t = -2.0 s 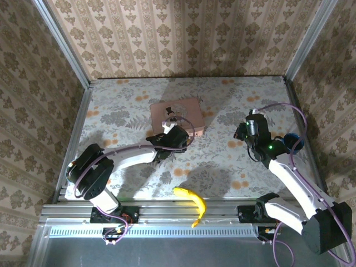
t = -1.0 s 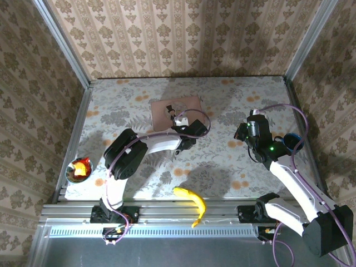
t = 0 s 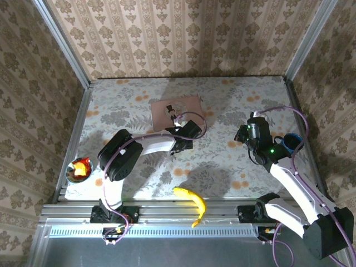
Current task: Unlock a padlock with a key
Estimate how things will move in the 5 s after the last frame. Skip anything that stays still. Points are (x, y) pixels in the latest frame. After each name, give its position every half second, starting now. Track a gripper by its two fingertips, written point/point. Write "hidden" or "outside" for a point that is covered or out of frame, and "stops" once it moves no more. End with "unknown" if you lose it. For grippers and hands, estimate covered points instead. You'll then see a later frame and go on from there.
small metal key: hidden hidden hidden hidden (217, 149) (208, 150) (197, 151) (191, 151) stops
robot's left gripper: (178, 139)/(188, 139) (179, 139)/(187, 139) (178, 140)/(187, 140) (178, 139)/(185, 138) (182, 139)/(187, 139) (184, 140)/(188, 139) (185, 140)/(189, 138) stops
robot's right gripper: (243, 127)/(243, 127) (242, 133)/(242, 133) (241, 135)/(241, 135) (240, 137)/(240, 137) (224, 147)/(224, 147) (203, 155)/(203, 155) (195, 154)/(195, 154) (192, 152)/(192, 152) stops

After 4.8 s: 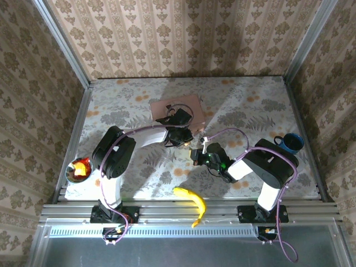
robot's right gripper: (191, 150)/(191, 150) (191, 150)/(191, 150) (191, 150)/(191, 150) (193, 153)/(193, 153) (193, 151)/(193, 151) (192, 150)/(192, 150) (192, 149)/(192, 149) (193, 148)/(193, 148) (193, 146)/(193, 146) (192, 144)/(192, 144) (192, 142)/(192, 142)

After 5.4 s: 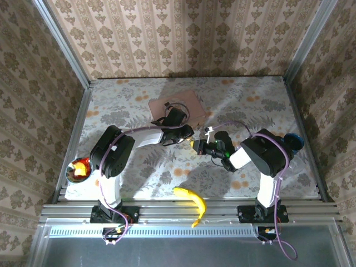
robot's right gripper: (193, 141)/(193, 141) (192, 140)/(192, 140) (192, 137)/(192, 137) (192, 135)/(193, 135) (196, 135)/(201, 136) (196, 134)/(201, 134) (196, 139)/(199, 139) (194, 140)/(197, 140) (193, 140)/(193, 140) stops

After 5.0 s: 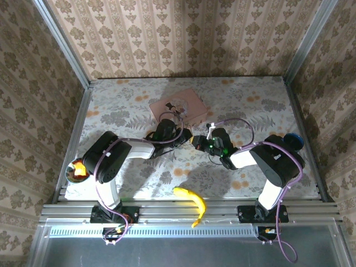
robot's right gripper: (192, 138)/(192, 138) (192, 137)/(194, 138) (195, 137)/(199, 137) (191, 139)/(195, 138) (189, 142)/(193, 139) (189, 140)/(193, 137) (189, 137)/(193, 135) (190, 137)/(190, 137) (192, 135)/(192, 135) (192, 135)/(192, 135) (194, 133)/(194, 133)

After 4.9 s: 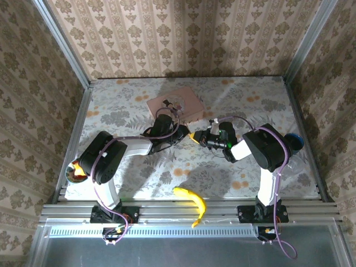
small metal key: (191, 135) (197, 131) (197, 130) hidden hidden hidden hidden hidden hidden hidden hidden
robot's left gripper: (188, 131)/(190, 129) (185, 138)/(195, 128) (175, 129)/(189, 121) (152, 128)/(167, 120) (130, 134)/(144, 123) (125, 136)/(139, 125) (123, 129)/(140, 120) (129, 121)/(147, 114) (138, 120)/(156, 115) stops
robot's right gripper: (192, 134)/(192, 134) (197, 130)/(197, 130) (199, 129)/(199, 129) (197, 130)/(197, 130) (197, 131)/(199, 131) (200, 133)/(204, 135) (204, 130)/(214, 132) (197, 128)/(208, 127) (191, 130)/(200, 129) (187, 133)/(198, 130) (189, 131)/(198, 129)

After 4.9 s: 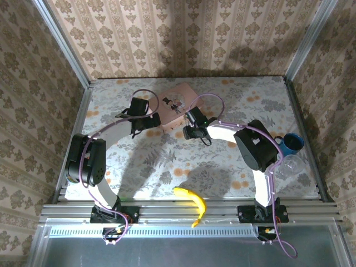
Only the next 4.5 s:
pink tin box: (175, 107) (175, 107) (175, 108) (176, 112) (178, 115) (179, 115) stops
brass padlock: (189, 126) (191, 126) (190, 127) (187, 132) stops
robot's left gripper: (138, 122)/(155, 118) (137, 123)/(155, 118) (137, 123)/(155, 118) (136, 119)/(154, 114) (140, 120)/(159, 116) (144, 124)/(162, 121) stops
robot's right gripper: (188, 132)/(198, 129) (193, 130)/(197, 129) (193, 131)/(197, 130) (189, 138)/(192, 137) (190, 143)/(194, 142) (191, 142)/(195, 141) (190, 141)/(194, 141) (189, 141)/(193, 141) stops

